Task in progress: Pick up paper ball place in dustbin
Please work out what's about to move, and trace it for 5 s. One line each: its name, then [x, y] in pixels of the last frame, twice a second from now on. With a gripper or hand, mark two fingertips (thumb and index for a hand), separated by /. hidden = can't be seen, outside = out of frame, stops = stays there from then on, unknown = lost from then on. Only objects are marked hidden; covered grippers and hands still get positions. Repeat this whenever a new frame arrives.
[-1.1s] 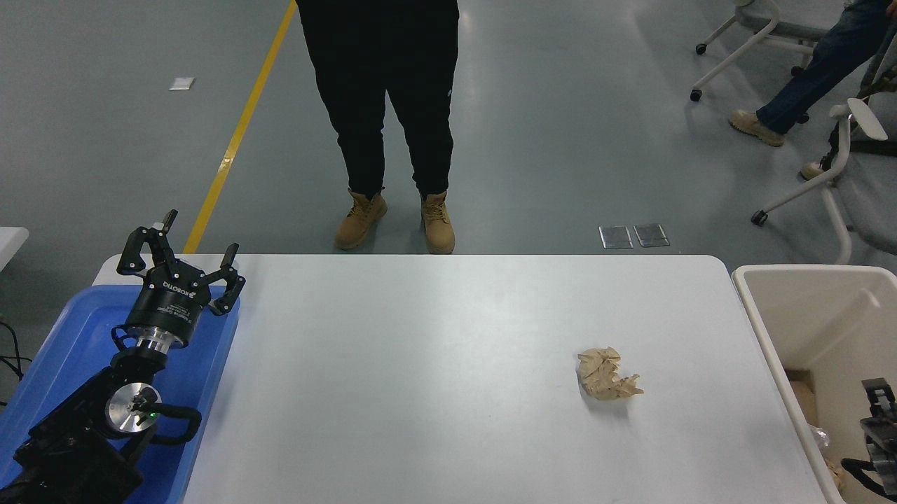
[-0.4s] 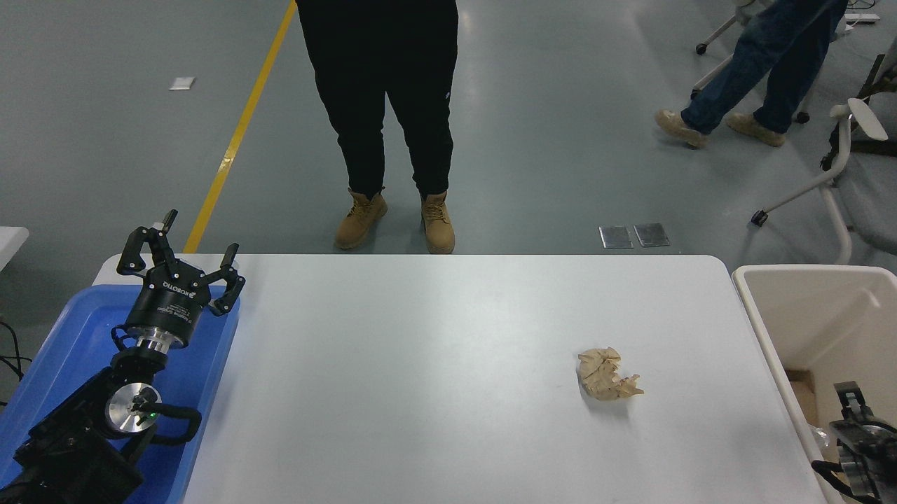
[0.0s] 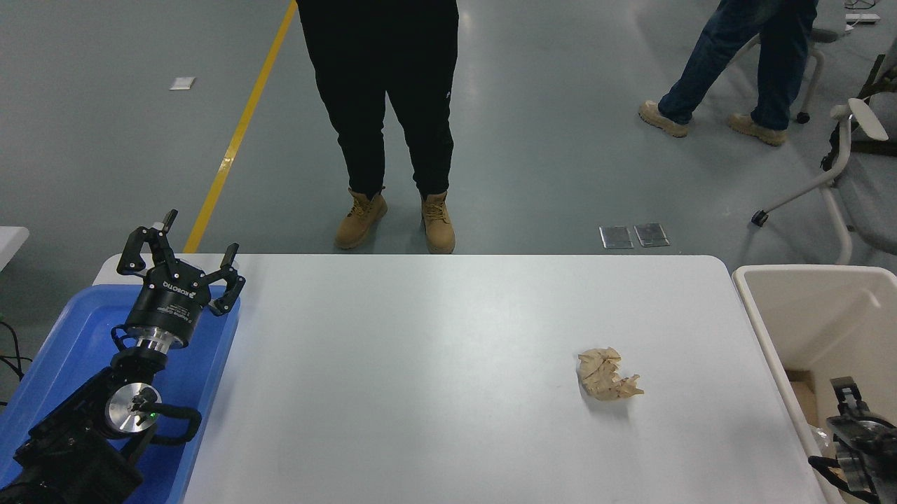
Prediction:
crumpled brown paper ball: [607, 375] [607, 375] [607, 375] [607, 375] [607, 375] [607, 375] [607, 375] [607, 375] [607, 375] [610, 382] [626, 327]
robot's right gripper: [850, 397]/[872, 455] [845, 367]/[867, 423] [836, 269]/[871, 317] [788, 197]/[835, 239] [687, 215]/[748, 246] [617, 234]/[686, 250] [594, 288]/[658, 303] [585, 321]/[642, 336] [590, 354]/[643, 371] [609, 378]/[609, 378] [627, 321]/[627, 321]

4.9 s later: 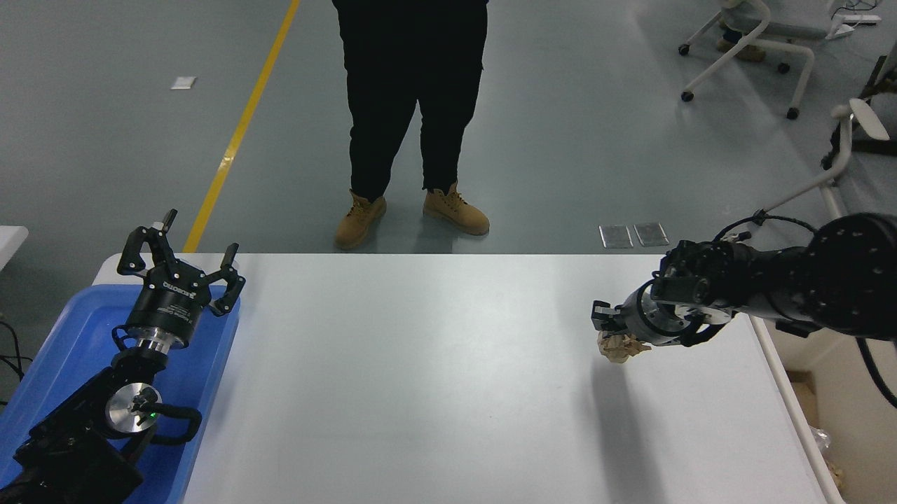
crumpled brown paper ball: [621, 342] [657, 245] [696, 168] [793, 154] hidden hidden [890, 400] hidden hidden hidden hidden
human hand on the left: outside [352, 78]/[343, 92] [491, 149]/[478, 163] [702, 144]/[693, 155] [678, 153]/[660, 170] [758, 167]/[745, 179] [789, 202]/[774, 214] [779, 202]/[760, 215] [783, 204]/[764, 217] [780, 204]/[761, 216] [787, 203]/[769, 214]
human hand on the right: outside outside outside [730, 64]/[729, 85] outside [861, 112]/[870, 125] outside outside outside outside outside
robot's right gripper: [621, 335]/[621, 335] [662, 223]/[662, 223] [686, 162]/[686, 162] [835, 152]/[835, 152] outside outside outside [894, 379]/outside [877, 340]/outside [835, 257]/[885, 298] [772, 227]/[824, 263]

